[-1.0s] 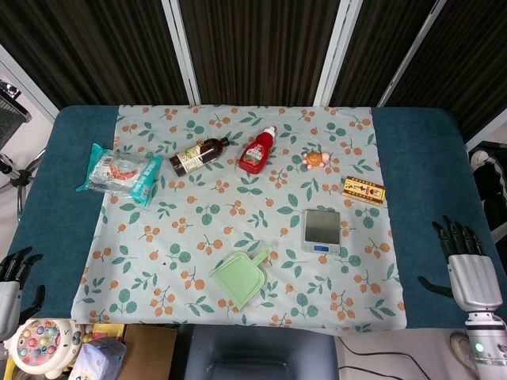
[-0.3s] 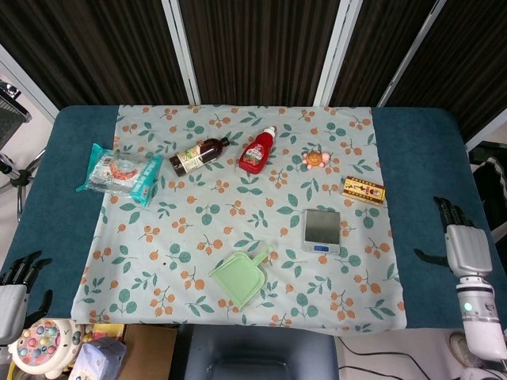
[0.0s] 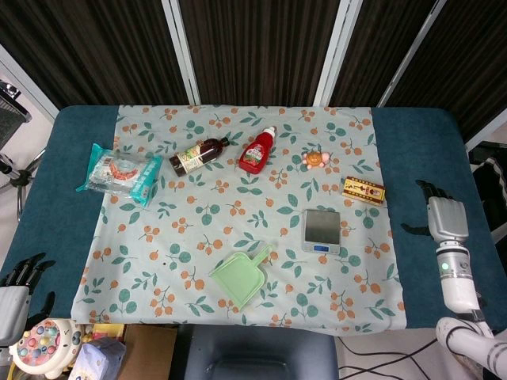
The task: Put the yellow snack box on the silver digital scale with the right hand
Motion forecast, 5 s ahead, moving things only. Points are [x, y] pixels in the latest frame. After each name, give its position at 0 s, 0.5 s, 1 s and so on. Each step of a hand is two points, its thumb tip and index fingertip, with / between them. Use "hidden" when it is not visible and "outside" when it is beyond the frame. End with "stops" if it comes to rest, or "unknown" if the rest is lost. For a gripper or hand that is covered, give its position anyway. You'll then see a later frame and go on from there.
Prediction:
yellow snack box: [364, 191] [364, 191] [364, 191] [355, 192] [345, 194] [333, 224] [335, 229] [329, 228] stops
left robot hand: [52, 293]/[55, 262] [51, 293]/[53, 262] [48, 294]/[51, 264] [48, 295]/[50, 264] [50, 297]/[52, 266] [49, 298]/[51, 267] [50, 298]/[53, 267] [49, 297]/[52, 266] [48, 296]/[51, 265] [44, 296]/[46, 265] [41, 294]/[43, 264]
right robot hand: [402, 225]/[417, 181] [375, 210]/[387, 173] [367, 204]/[377, 173] [356, 205]/[364, 180] [346, 206]/[353, 182] [336, 236]/[338, 211] [340, 241]/[341, 215] [337, 239]/[335, 203] [347, 244]/[344, 199] [382, 263]/[388, 214] [418, 277]/[436, 226]

